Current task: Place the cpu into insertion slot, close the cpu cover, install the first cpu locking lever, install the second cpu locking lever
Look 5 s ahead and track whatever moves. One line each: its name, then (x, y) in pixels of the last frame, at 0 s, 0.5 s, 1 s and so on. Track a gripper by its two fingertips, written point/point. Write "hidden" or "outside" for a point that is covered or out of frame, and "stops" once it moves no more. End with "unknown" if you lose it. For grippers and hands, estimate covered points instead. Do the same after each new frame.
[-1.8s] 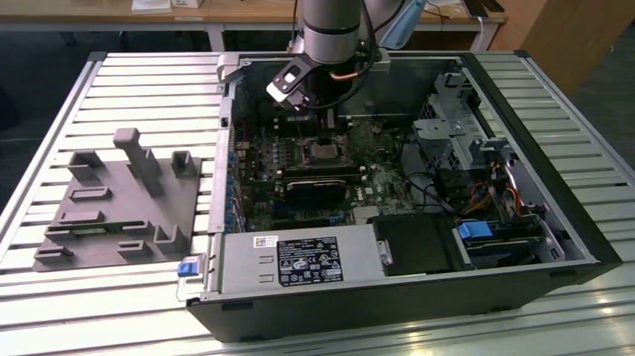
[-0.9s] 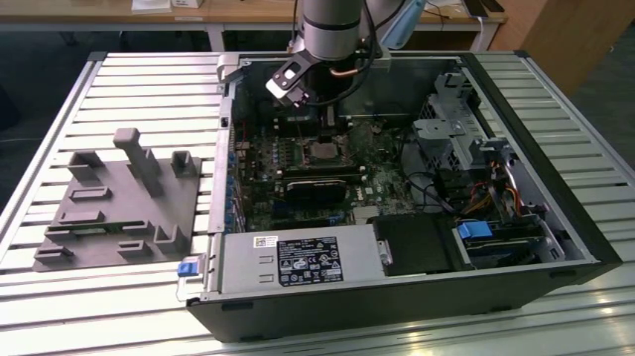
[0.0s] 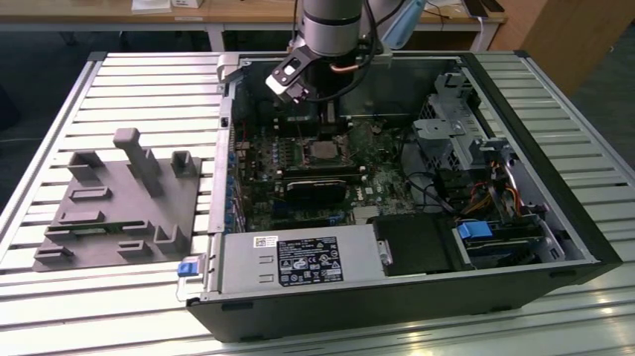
gripper: (325, 144)/(325, 144) (325, 143)/(325, 143) (325, 140)/(325, 140) (326, 133)/(326, 133) (326, 125)/(326, 125) (326, 125)/(326, 125) (330, 125)/(330, 125) (336, 124)/(336, 124) (340, 124)/(340, 124) (345, 124)/(345, 124) (347, 124)/(347, 124)

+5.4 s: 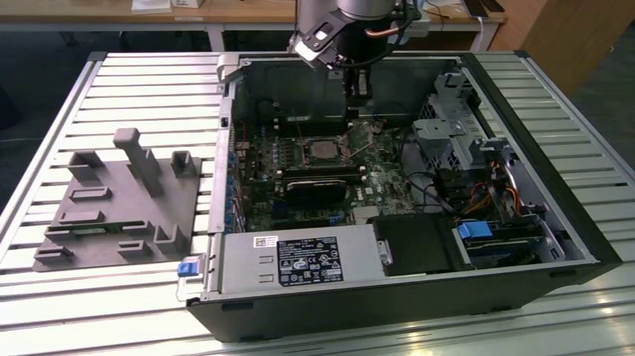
gripper: (349, 124)/(349, 124) (352, 124)/(352, 124) (354, 124)/(354, 123) (356, 124)/(356, 123) (359, 124)/(359, 123) (360, 124)/(360, 124) (363, 124)/(363, 124) (366, 125)/(366, 125) (366, 126)/(366, 126) (368, 126)/(368, 126) (371, 127)/(371, 127)

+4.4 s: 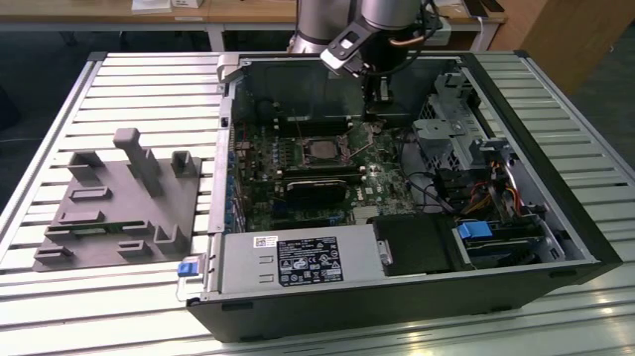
gripper: (367, 126)/(367, 126) (371, 127)/(371, 127) (372, 128)/(372, 128) (375, 129)/(375, 129) (376, 130)/(376, 130) (378, 131)/(378, 131) (380, 132)/(380, 132) (379, 135)/(379, 135) (375, 136)/(375, 136) (368, 136)/(367, 136) (359, 137)/(359, 137)

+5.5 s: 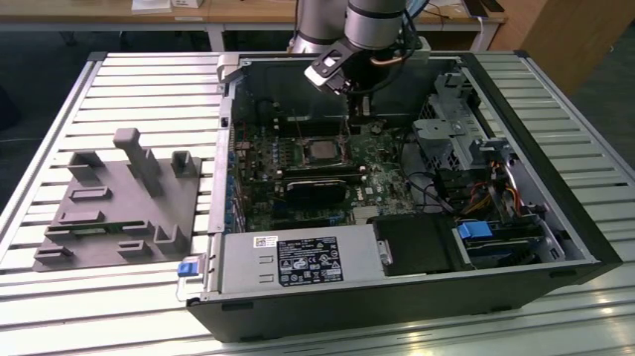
metal cpu locking lever: (346, 139) (343, 140) (340, 141) (336, 144) (332, 146) (330, 149) (328, 151) (327, 153) (326, 156) stops
gripper: (352, 138)/(352, 138) (348, 139)/(348, 139) (343, 141)/(343, 141) (335, 144)/(335, 144) (329, 145)/(329, 145) (323, 148)/(323, 148) (320, 149)/(320, 149) (318, 150)/(317, 150) stops

